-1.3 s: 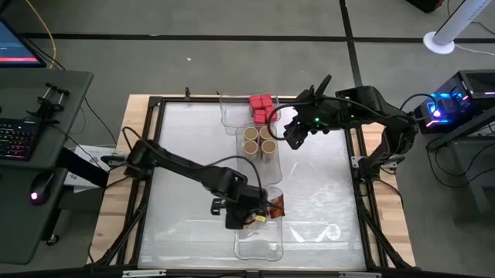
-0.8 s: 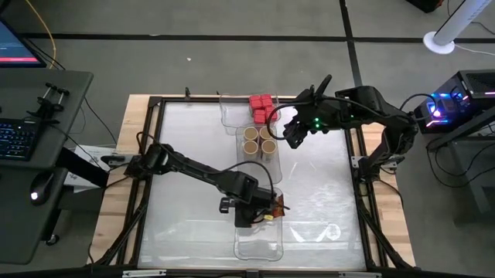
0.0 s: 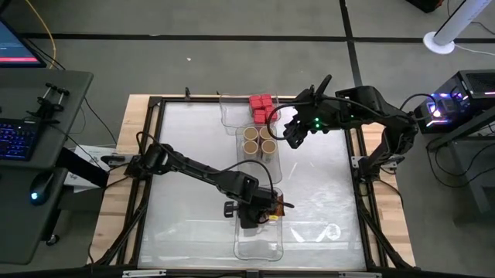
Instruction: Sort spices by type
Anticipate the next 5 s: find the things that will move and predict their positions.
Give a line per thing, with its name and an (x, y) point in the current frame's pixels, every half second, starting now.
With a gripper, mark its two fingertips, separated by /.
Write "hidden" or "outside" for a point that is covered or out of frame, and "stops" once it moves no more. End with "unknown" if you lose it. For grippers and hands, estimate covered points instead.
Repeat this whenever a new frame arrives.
robot's left gripper: (258, 218)/(252, 218) (263, 200)/(255, 203) (226, 162)/(224, 166) (211, 148)/(211, 148) (201, 147)/(201, 147) (201, 150)/(201, 150) (201, 151)/(201, 151) (201, 151)/(201, 151) (201, 151)/(201, 151) (201, 151)/(201, 151) (194, 148)/(194, 148)
robot's right gripper: (285, 126)/(293, 118) (285, 126)/(293, 118) (285, 126)/(293, 118) (286, 124)/(293, 116) (284, 130)/(291, 123) (285, 142)/(292, 134) (315, 155)/(323, 152) (304, 159)/(305, 155) (307, 164)/(307, 164) (305, 167)/(305, 166) (312, 160)/(312, 160)

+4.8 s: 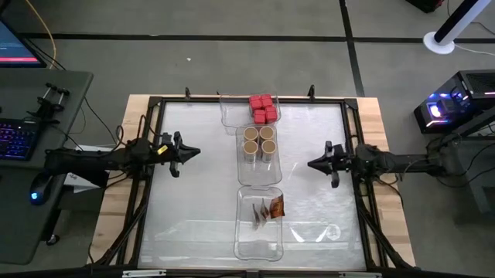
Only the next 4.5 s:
robot's left gripper: (200, 151)/(200, 151) (192, 146)/(192, 146) (193, 152)/(193, 152) (195, 156)/(195, 156) stops

